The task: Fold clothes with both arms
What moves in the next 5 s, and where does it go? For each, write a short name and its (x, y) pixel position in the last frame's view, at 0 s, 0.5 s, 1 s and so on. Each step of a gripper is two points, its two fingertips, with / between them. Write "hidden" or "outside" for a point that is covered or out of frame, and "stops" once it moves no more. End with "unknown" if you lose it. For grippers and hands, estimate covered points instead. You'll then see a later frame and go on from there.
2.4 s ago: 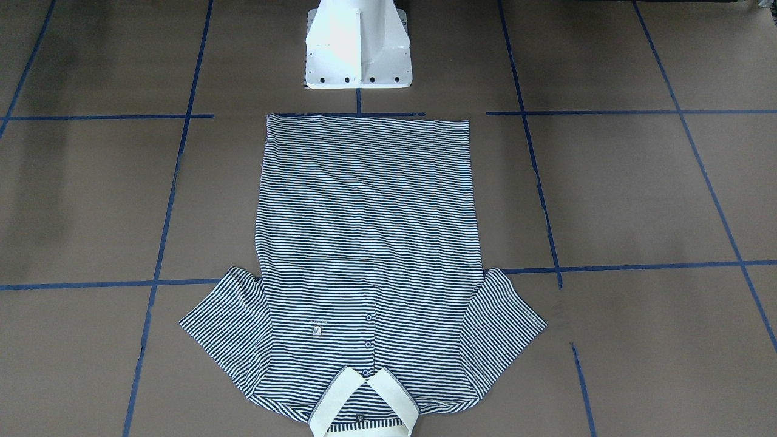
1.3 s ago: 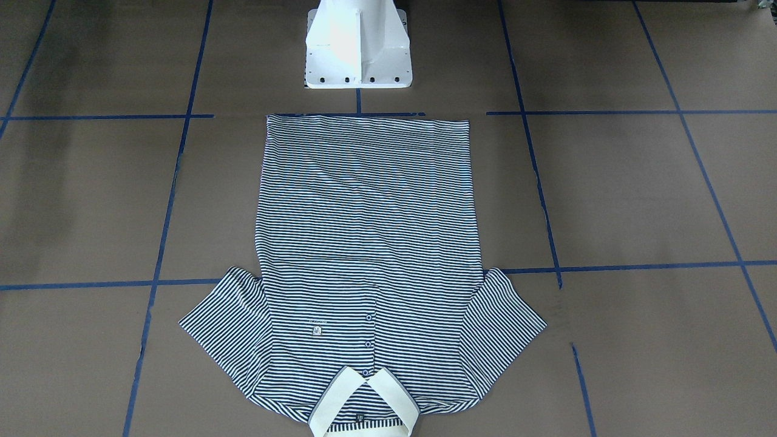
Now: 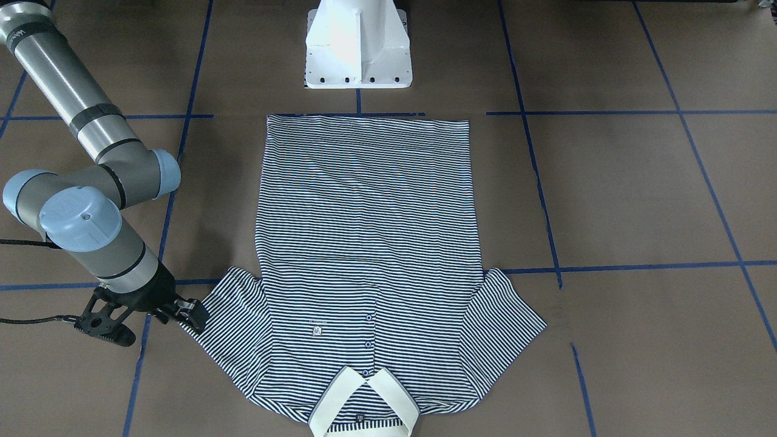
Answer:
robot's left gripper: outside outside outside outside outside outside/(763, 130) (714, 213)/(673, 204) (594, 280)/(555, 283) (568, 319)/(536, 325) (554, 322)/(529, 326) (552, 326)/(531, 330)
robot's right gripper: (203, 329)/(170, 320) (202, 329)/(174, 321) (198, 327)/(197, 326) (273, 317)/(273, 317) (307, 329)/(307, 329) (323, 331)/(302, 324) (316, 309)/(274, 300) (266, 297)/(225, 289) (225, 293)/(186, 286) (217, 294)/(179, 287) (218, 294)/(179, 287)

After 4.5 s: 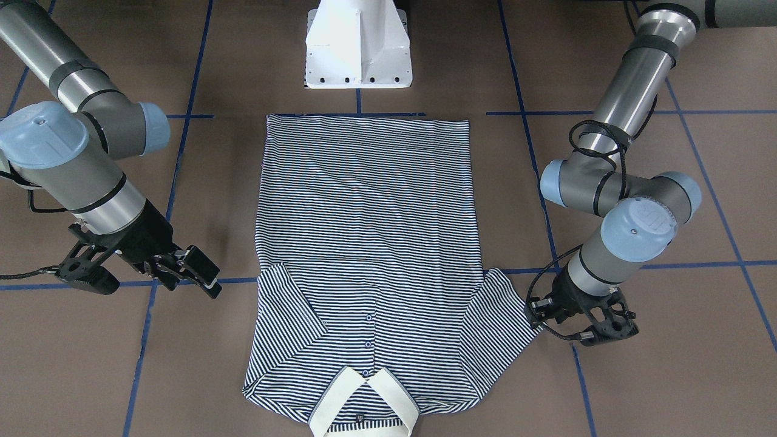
robot's left gripper: (554, 322)/(529, 326) (552, 326)/(531, 330) (548, 327)/(532, 329) (532, 329)/(532, 329) (495, 333)/(494, 333) (463, 335)/(462, 335) (451, 338)/(450, 338) (443, 330)/(436, 331) (440, 266)/(412, 266) (445, 219)/(417, 216) (448, 213)/(419, 209)
robot's right gripper: (217, 294)/(179, 287) (218, 294)/(179, 287) (220, 294)/(181, 287) (219, 294)/(180, 287) (219, 294)/(180, 287) (219, 294)/(180, 287) (219, 294)/(180, 287) (219, 294)/(180, 287) (248, 251)/(211, 242) (289, 160)/(255, 148) (293, 134)/(266, 121)

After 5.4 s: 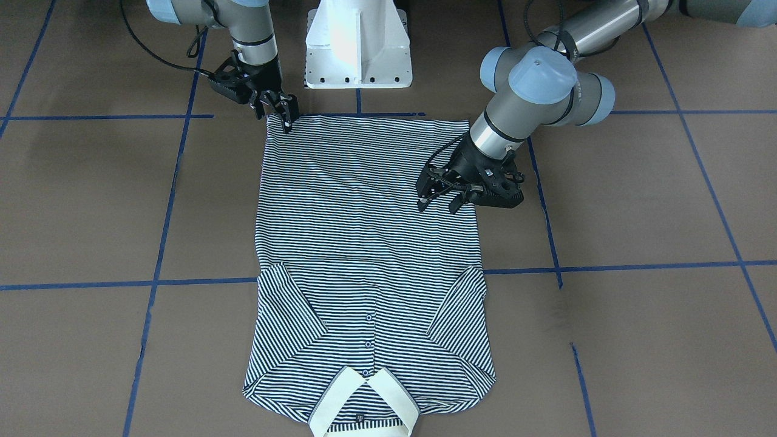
striped polo shirt: (369, 274) (369, 274) (369, 274) (369, 274) (369, 274) (369, 274) (369, 274) (369, 268) (368, 256) (367, 244) (366, 241)
robot's left gripper: (448, 212)/(419, 209) (448, 212)/(419, 209) (448, 212)/(419, 209) (449, 210)/(419, 206) (453, 173)/(425, 172) (465, 133)/(441, 135) (477, 126)/(455, 129) (474, 126)/(458, 129) (463, 125)/(462, 125) (443, 78)/(442, 78) (440, 69)/(439, 69)
robot's right gripper: (288, 132)/(263, 119) (283, 129)/(263, 118) (278, 128)/(264, 120) (272, 123)/(272, 122) (275, 118)/(274, 118) (275, 116)/(274, 115) (274, 116)/(274, 116) (274, 116)/(273, 116) (274, 115)/(274, 115) (265, 94)/(264, 94) (254, 92)/(253, 92)

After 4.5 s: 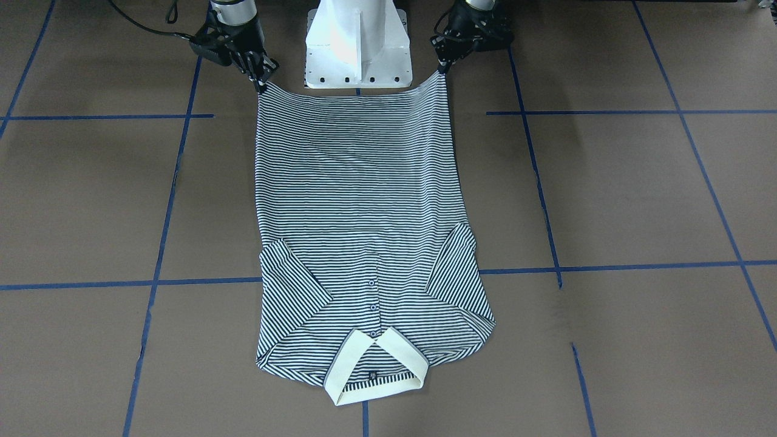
striped polo shirt: (367, 243) (366, 241) (368, 249) (372, 263) (376, 278) (378, 285) stops
robot's left gripper: (441, 75)/(441, 75) (440, 72)/(440, 72) (458, 155)/(457, 155) (493, 244)/(492, 245) (512, 290)/(512, 290) (510, 308)/(509, 308) (512, 313)/(507, 314) (519, 293)/(501, 296) (520, 288)/(500, 291) (521, 288)/(500, 291) (528, 288)/(507, 291)
robot's right gripper: (263, 92)/(263, 92) (254, 94)/(253, 94) (258, 164)/(257, 163) (253, 262)/(252, 262) (249, 317)/(249, 316) (255, 331)/(254, 331) (267, 336)/(250, 326) (266, 267)/(233, 249) (272, 228)/(247, 210) (273, 224)/(252, 208) (266, 220)/(262, 217)

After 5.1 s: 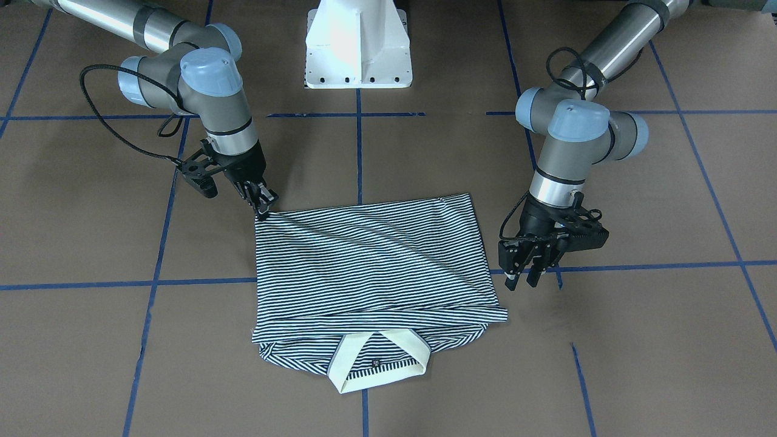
striped polo shirt: (376, 286) (338, 239) (318, 210) (311, 196) (306, 186) (306, 186) (306, 186) (306, 186) (306, 186) (306, 186) (324, 199)
robot's left gripper: (528, 288)/(508, 290) (527, 286)/(506, 289) (491, 257)/(467, 259) (445, 174)/(425, 174) (425, 141)/(404, 145) (427, 143)/(407, 147) (429, 147)/(410, 152) (429, 151)/(411, 155) (428, 154)/(411, 157) (424, 157)/(418, 158) (438, 171)/(438, 171)
robot's right gripper: (264, 218)/(264, 218) (251, 163)/(250, 163) (251, 83)/(250, 83) (252, 92)/(230, 81) (227, 122)/(200, 108) (224, 129)/(196, 113) (215, 137)/(188, 121) stops

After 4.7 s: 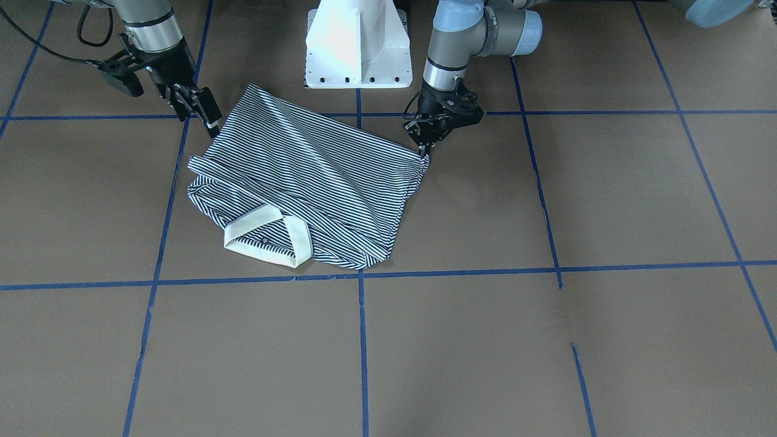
striped polo shirt: (306, 186) (334, 206) (361, 226) (389, 246) stops
robot's left gripper: (422, 158)/(422, 158) (455, 188)/(455, 188) (479, 291)/(479, 291) (496, 340)/(489, 341) (522, 292)/(503, 293) (533, 275)/(514, 276) (530, 272)/(511, 274) (526, 270)/(507, 271) (525, 269)/(507, 271) stops
robot's right gripper: (215, 136)/(188, 121) (216, 136)/(188, 121) (218, 133)/(190, 118) (242, 131)/(213, 118) (313, 144)/(281, 133) (352, 136)/(313, 133) (361, 138)/(322, 139) (369, 146)/(330, 146) (361, 150)/(323, 149) (311, 141)/(270, 141) (306, 141)/(264, 142)

